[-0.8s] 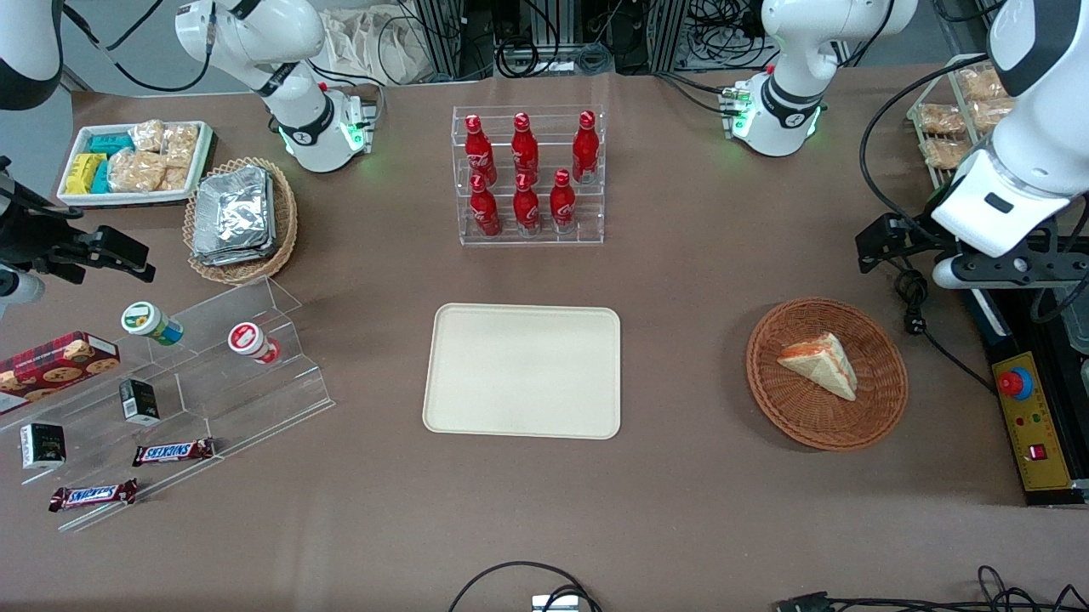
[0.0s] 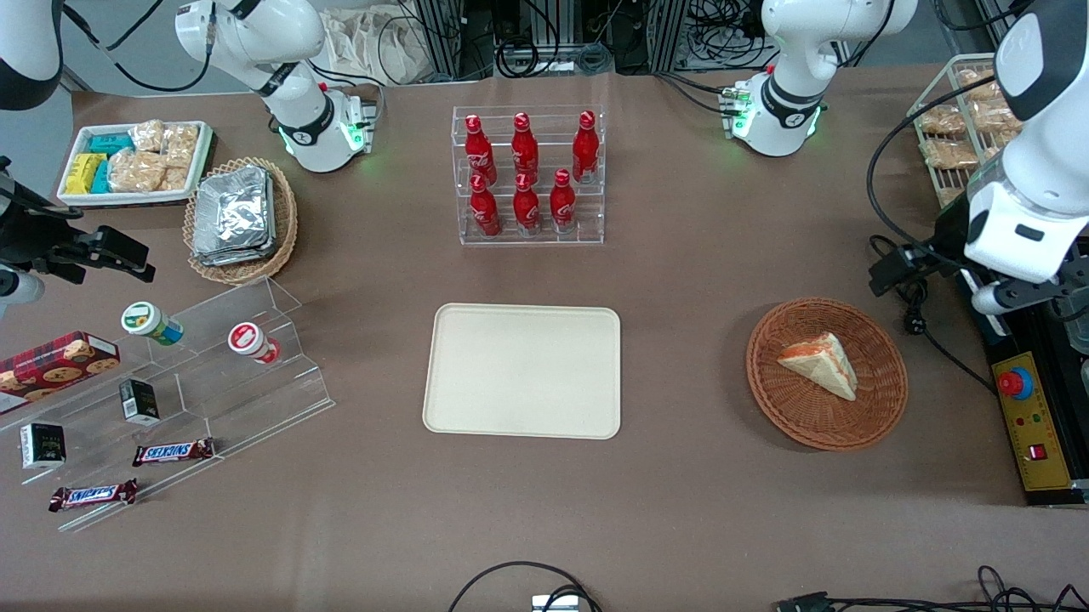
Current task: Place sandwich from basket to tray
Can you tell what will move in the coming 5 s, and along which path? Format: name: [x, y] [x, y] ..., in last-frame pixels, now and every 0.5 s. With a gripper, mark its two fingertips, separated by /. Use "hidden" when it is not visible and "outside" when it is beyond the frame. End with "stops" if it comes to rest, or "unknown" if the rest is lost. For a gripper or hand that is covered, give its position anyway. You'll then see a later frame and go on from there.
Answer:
triangular sandwich: [822, 364] [822, 364] [822, 364] [822, 364] [822, 364] [831, 362] [837, 358] [789, 337] [730, 320] [624, 348] [586, 375]
gripper: [876, 292]/[935, 271] [869, 328]/[905, 289] [836, 355]/[858, 317] [820, 370]/[839, 333] [812, 375]/[829, 341] [815, 369]/[822, 356] [843, 346]/[849, 340] [804, 299]/[815, 294] [723, 285]/[736, 284] [614, 310]/[625, 311] [579, 348]/[589, 350]

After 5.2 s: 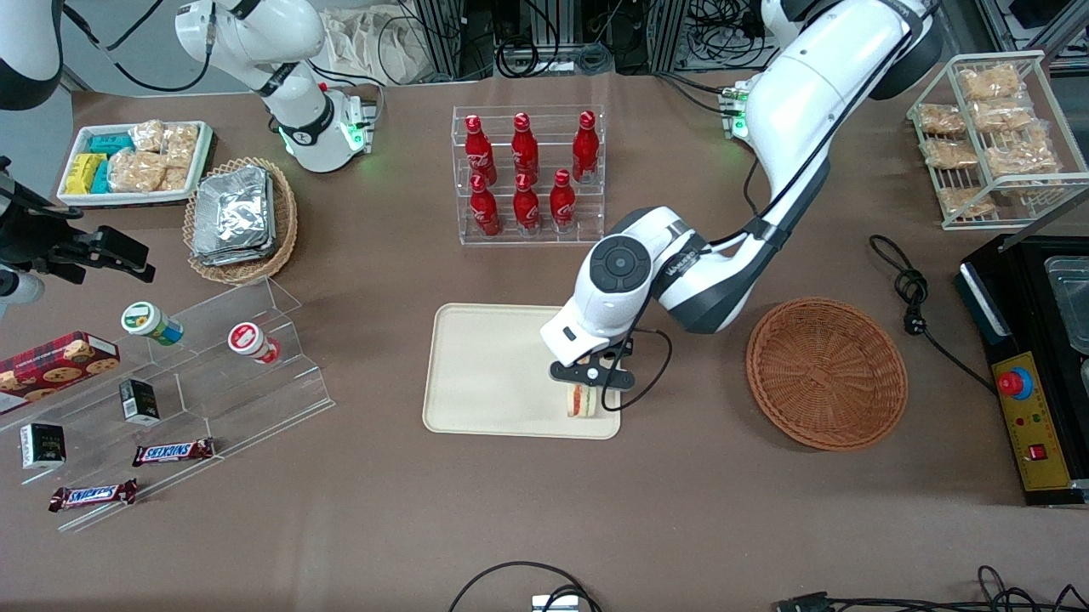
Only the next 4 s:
gripper: [582, 357]/[590, 358] [575, 364]/[583, 365] [572, 369]/[593, 372] [560, 372]/[606, 373] [579, 379]/[631, 373] [690, 380]/[749, 366] [798, 330]/[864, 324] [877, 285]/[949, 283] unknown

